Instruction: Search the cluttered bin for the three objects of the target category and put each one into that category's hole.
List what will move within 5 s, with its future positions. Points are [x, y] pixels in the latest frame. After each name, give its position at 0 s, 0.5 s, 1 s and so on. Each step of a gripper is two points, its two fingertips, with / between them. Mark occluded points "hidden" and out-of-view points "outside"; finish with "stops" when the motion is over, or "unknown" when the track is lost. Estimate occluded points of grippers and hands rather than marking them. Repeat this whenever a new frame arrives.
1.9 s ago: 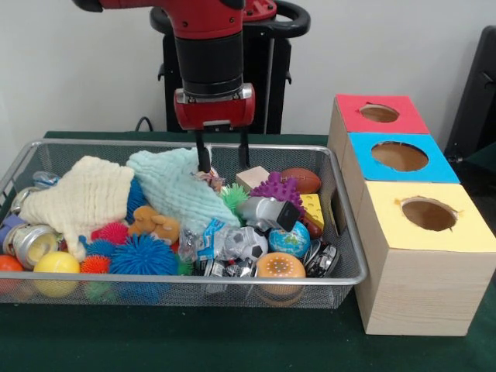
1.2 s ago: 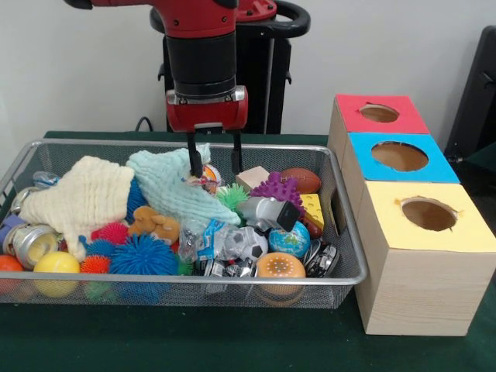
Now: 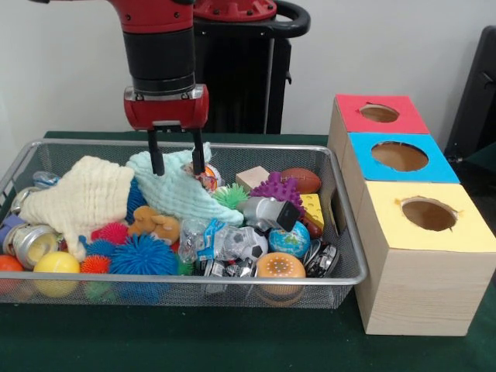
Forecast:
crumpled multicolored paper: [200, 181] [202, 181] [207, 182] [212, 184] [213, 184] [219, 183] [239, 165] [259, 143] [264, 136] [270, 131] [275, 122]
light blue cloth: [181, 187] [181, 187] [181, 187] [181, 188] [181, 188] [182, 187] [187, 183] [195, 176] [194, 180] stops
gripper: [192, 173]/[162, 174] [196, 173]/[166, 175] [210, 175]/[194, 176] [209, 176]/[209, 176] [208, 176]/[208, 176] [235, 165]/[235, 165] [282, 130]/[282, 130] [292, 105]/[292, 105] [296, 97]/[296, 97] [304, 91]/[304, 91] [308, 77]/[308, 77]

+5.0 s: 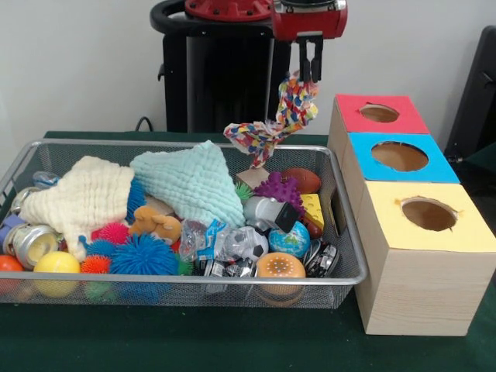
crumpled multicolored paper: [276, 121] [286, 105] [290, 91] [297, 80] [312, 73] [330, 66] [344, 59] [355, 61] [369, 72] [375, 80] [381, 86]
gripper: [308, 79]/[308, 79] [312, 62]/[312, 62] [315, 46]/[315, 46] [322, 35]/[322, 35] [340, 28]/[340, 28] [363, 20]/[363, 20] [375, 14]/[375, 14] [388, 13]/[388, 13] [406, 26]/[406, 26] [412, 39]/[412, 39] [414, 47]/[414, 47]

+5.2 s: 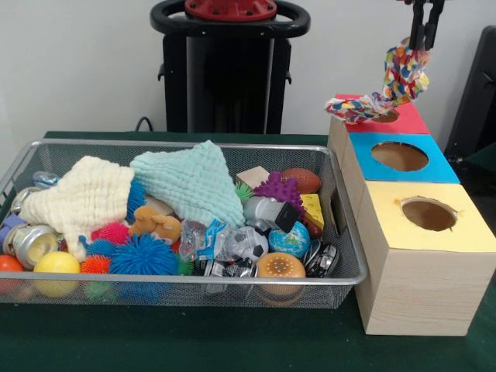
crumpled multicolored paper: [383, 88] [393, 90] [397, 91] [396, 91] [397, 89] [410, 76] [430, 54] [435, 51] [441, 63] [446, 77] [451, 95]
gripper: [417, 50]/[417, 50] [433, 53]/[433, 53] [438, 53]/[438, 53] [436, 53]/[436, 53] [433, 51]/[433, 51] [449, 30]/[449, 30] [475, 0]/[475, 0] outside [481, 3]/[481, 3] [486, 20]/[486, 20] [490, 37]/[490, 37]

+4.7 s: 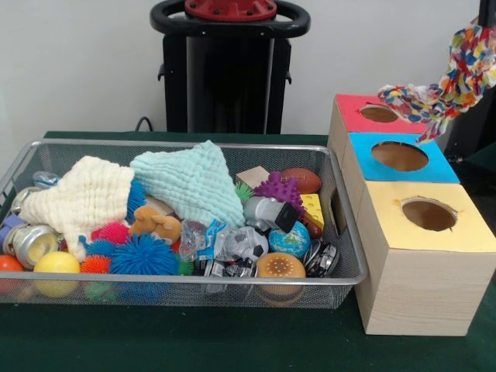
crumpled multicolored paper: [448, 83] [453, 102] [460, 125] [461, 152] [447, 171] [427, 196] [425, 209] [431, 206] stops
gripper: [488, 26]/[488, 26] [491, 45]/[491, 45] outside outside [472, 121]/[472, 121] [439, 148]/[439, 148] [441, 166]/[441, 166] [433, 188]/[433, 188] [410, 203]/[410, 203] [410, 203]/[410, 203] [410, 210]/[410, 210]

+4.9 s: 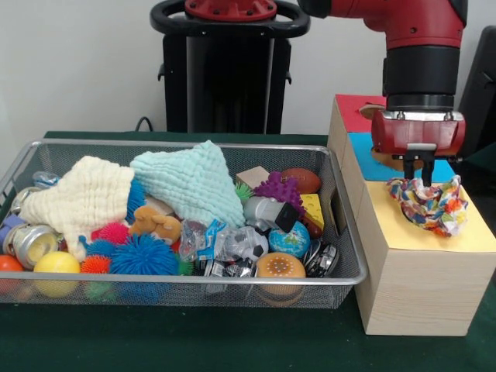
gripper: [410, 207]/[410, 207] [410, 228]/[410, 228] [411, 232]/[411, 232] [411, 234]/[411, 234] [411, 235]/[411, 235] [411, 236]/[411, 236] [411, 236]/[411, 236] [428, 237]/[414, 237] [430, 237]/[409, 237] [429, 235]/[408, 235] [423, 225]/[408, 225]

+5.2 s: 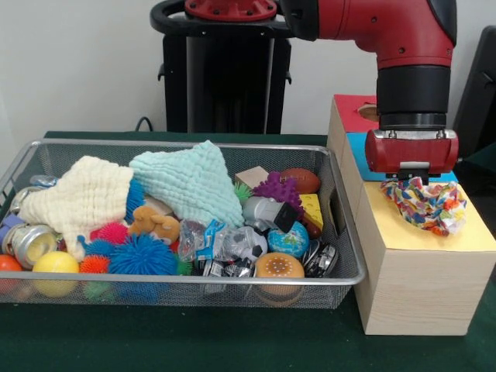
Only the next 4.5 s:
gripper: [408, 226]/[407, 226] [407, 225]/[407, 225] [413, 196]/[413, 196] [414, 160]/[414, 160] [410, 159]/[410, 159] [401, 168]/[401, 168] [411, 166]/[411, 166] [421, 142]/[421, 142] [432, 140]/[432, 140] [442, 157]/[442, 157]

